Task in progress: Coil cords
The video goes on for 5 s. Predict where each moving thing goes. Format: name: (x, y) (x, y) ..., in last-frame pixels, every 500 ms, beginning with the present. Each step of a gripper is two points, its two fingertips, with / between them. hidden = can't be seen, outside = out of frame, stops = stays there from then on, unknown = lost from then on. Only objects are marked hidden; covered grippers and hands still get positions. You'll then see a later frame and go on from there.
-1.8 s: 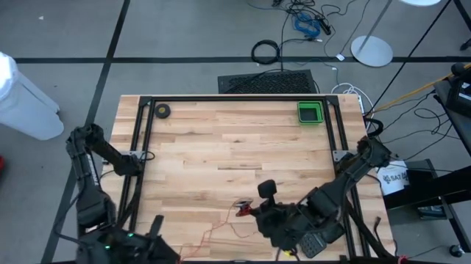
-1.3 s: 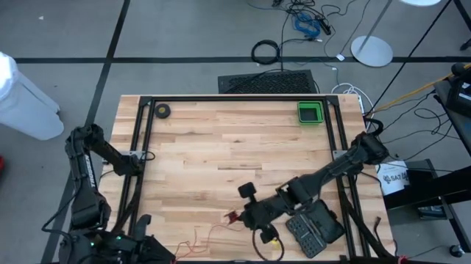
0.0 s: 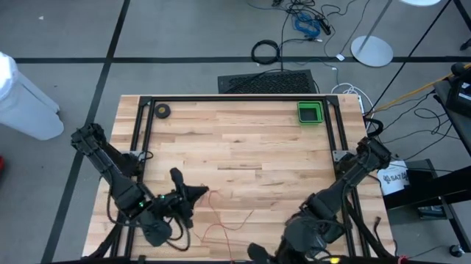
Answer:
black spool of red wire: hidden hidden (257, 257) (257, 253) (257, 247) (256, 245) (255, 245) (254, 237) stops
thin red wire: (222, 226) (223, 220) (223, 225) (223, 225) (220, 219) (223, 219) (228, 222) (228, 223) (230, 223) stops
robot's left gripper: (209, 187)/(209, 187) (206, 180)/(206, 180) (200, 198)/(200, 198) (191, 217)/(191, 218) (187, 183)/(190, 189) (188, 185)/(191, 193) (219, 214)/(218, 223) (237, 217)/(236, 226) (244, 215)/(243, 228) (247, 213)/(246, 226) (249, 213)/(248, 226)
robot's right gripper: outside outside outside (266, 249)/(266, 249) (267, 248)/(267, 248) (267, 247)/(267, 247) (266, 248)/(266, 248) (264, 239)/(264, 239) stops

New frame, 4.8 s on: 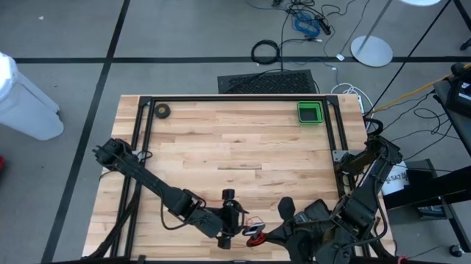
black spool of red wire: (255, 235) (255, 234) (255, 234) (255, 234) (255, 234) (255, 233) (255, 233) (256, 232) (256, 228) (257, 224) (259, 218)
thin red wire: (233, 224) (233, 224) (233, 224) (233, 224) (233, 224) (233, 224) (233, 224) (231, 224) (228, 225) (223, 226) (216, 229)
robot's left gripper: (249, 213)/(248, 226) (250, 213)/(249, 226) (249, 221)/(247, 230) (249, 220)/(248, 229) (249, 216)/(249, 225) (248, 217)/(248, 225) (248, 218)/(248, 223) (248, 221)/(248, 221) (232, 214)/(232, 214) (212, 230)/(212, 230) (195, 237)/(195, 237)
robot's right gripper: (264, 238)/(264, 238) (265, 237)/(265, 237) (265, 237)/(265, 237) (265, 237)/(265, 237) (265, 237)/(265, 237) (266, 236)/(266, 236) (266, 236)/(266, 236) (266, 236)/(266, 236) (266, 233)/(266, 233) (267, 228)/(267, 228) (269, 222)/(269, 222)

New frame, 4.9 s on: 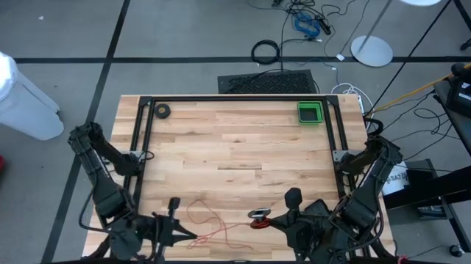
black spool of red wire: (259, 219) (258, 218) (248, 234) (239, 247) hidden hidden hidden (263, 263) (262, 253) (258, 237) (248, 242)
thin red wire: (216, 228) (213, 231) (215, 232) (216, 232) (222, 227) (226, 225) (224, 229) (217, 235) (212, 238) (209, 241) (209, 243)
robot's left gripper: (197, 237)/(197, 237) (187, 252)/(187, 252) (189, 261)/(189, 261) (207, 239)/(207, 239) (216, 207)/(216, 207) (220, 195)/(220, 195) (212, 218)/(212, 218) (184, 246)/(184, 246) (178, 249)/(178, 249) outside outside
robot's right gripper: (269, 221)/(269, 221) (268, 221)/(268, 221) (255, 230)/(255, 230) (248, 248)/(248, 248) outside outside outside outside outside (268, 234)/(268, 234) (257, 246)/(257, 246)

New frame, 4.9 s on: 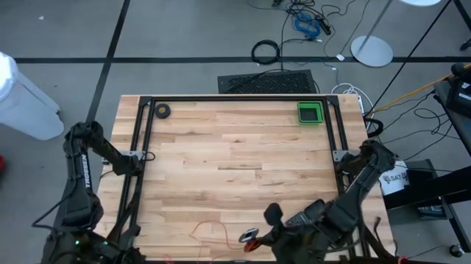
black spool of red wire: (250, 240) (241, 252) (235, 259) hidden hidden hidden (263, 256) (253, 250) (243, 254) (238, 260) hidden
thin red wire: (210, 243) (206, 242) (206, 237) (213, 227) (215, 224) (213, 232) (214, 240) (215, 246) (210, 246) (205, 234) (208, 221)
robot's left gripper: outside (179, 254)/(179, 254) (184, 238)/(184, 238) (200, 204)/(200, 204) (206, 205)/(206, 205) (198, 247)/(198, 247) outside outside outside (180, 226)/(180, 226) (200, 202)/(200, 202)
robot's right gripper: (260, 242)/(260, 242) (250, 261)/(250, 261) outside outside outside outside (273, 257)/(273, 257) (262, 247)/(262, 247) (251, 256)/(251, 256) outside outside

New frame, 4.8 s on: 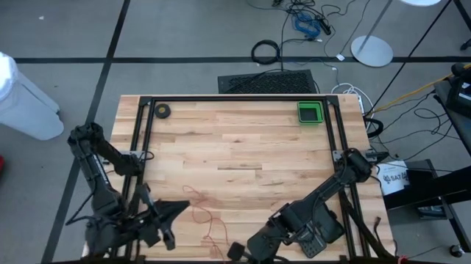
thin red wire: (208, 219) (210, 224) (212, 230) (213, 230) (213, 220) (213, 210) (214, 226) (211, 235) (207, 233) (203, 231) (212, 204)
robot's left gripper: (191, 202)/(191, 202) (206, 204)/(206, 204) (204, 231)/(204, 231) outside (172, 255)/(172, 255) (191, 191)/(191, 191) (207, 216)/(207, 217) (197, 259)/(197, 259) (192, 242)/(192, 242) (181, 221)/(181, 221) (198, 167)/(198, 168)
robot's right gripper: outside outside outside outside outside outside outside (255, 260)/(255, 260) (251, 259)/(251, 259) outside outside

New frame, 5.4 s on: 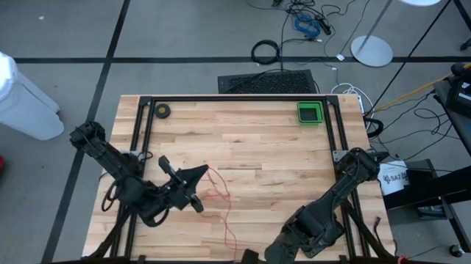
black spool of red wire: hidden hidden hidden hidden hidden hidden (252, 260) (251, 252) (249, 245) (253, 248) (254, 249)
thin red wire: (221, 208) (221, 210) (222, 225) (220, 227) (223, 229) (225, 231) (227, 232) stops
robot's left gripper: (208, 166)/(208, 166) (210, 175)/(210, 175) (209, 202)/(210, 208) (206, 215)/(207, 221) (207, 209)/(208, 215) (215, 228)/(214, 235) (228, 237)/(226, 243) (231, 235)/(229, 242) (235, 224)/(233, 231) (236, 221)/(233, 235) (245, 216)/(242, 230)
robot's right gripper: outside outside outside outside outside outside outside (260, 258)/(260, 258) (261, 246)/(261, 246) (265, 249)/(265, 249) (264, 250)/(264, 250)

